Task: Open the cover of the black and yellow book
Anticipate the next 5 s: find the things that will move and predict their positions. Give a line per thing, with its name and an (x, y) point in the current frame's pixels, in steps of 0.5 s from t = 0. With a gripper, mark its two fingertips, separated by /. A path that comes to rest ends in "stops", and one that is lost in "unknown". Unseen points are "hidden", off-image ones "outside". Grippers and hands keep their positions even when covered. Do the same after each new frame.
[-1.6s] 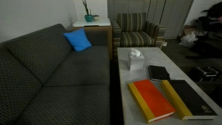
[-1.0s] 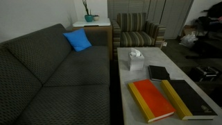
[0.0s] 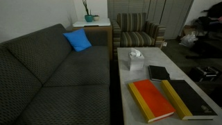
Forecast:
black robot gripper: outside outside outside outside outside outside outside outside (208, 65)/(212, 71) (203, 71)/(207, 77) (197, 75)/(204, 80)

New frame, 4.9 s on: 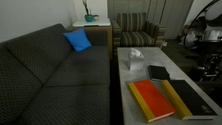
black robot gripper: (199, 75)/(205, 80) (194, 77)/(200, 81) (188, 78)/(195, 81) (184, 80)/(191, 82) (182, 79)/(191, 82) (180, 79)/(191, 82) (179, 79)/(191, 83) (179, 81)/(191, 85) (179, 82)/(190, 87) stops

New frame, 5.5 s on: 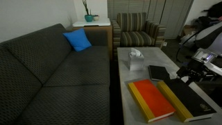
black and yellow book: (186, 100) (186, 99) (186, 97) (186, 96) (184, 96) (183, 96) (183, 96) (183, 98) (178, 99) (175, 101) (175, 101)
black robot gripper: (177, 80)/(187, 84) (178, 78)/(187, 83) (175, 74)/(184, 77) (173, 72)/(178, 74) (172, 72)/(174, 76) (174, 77)/(176, 79) (178, 81)/(179, 82) (179, 86)/(180, 89) (177, 89)/(175, 92) (177, 90)/(173, 95) (171, 80)/(172, 83)

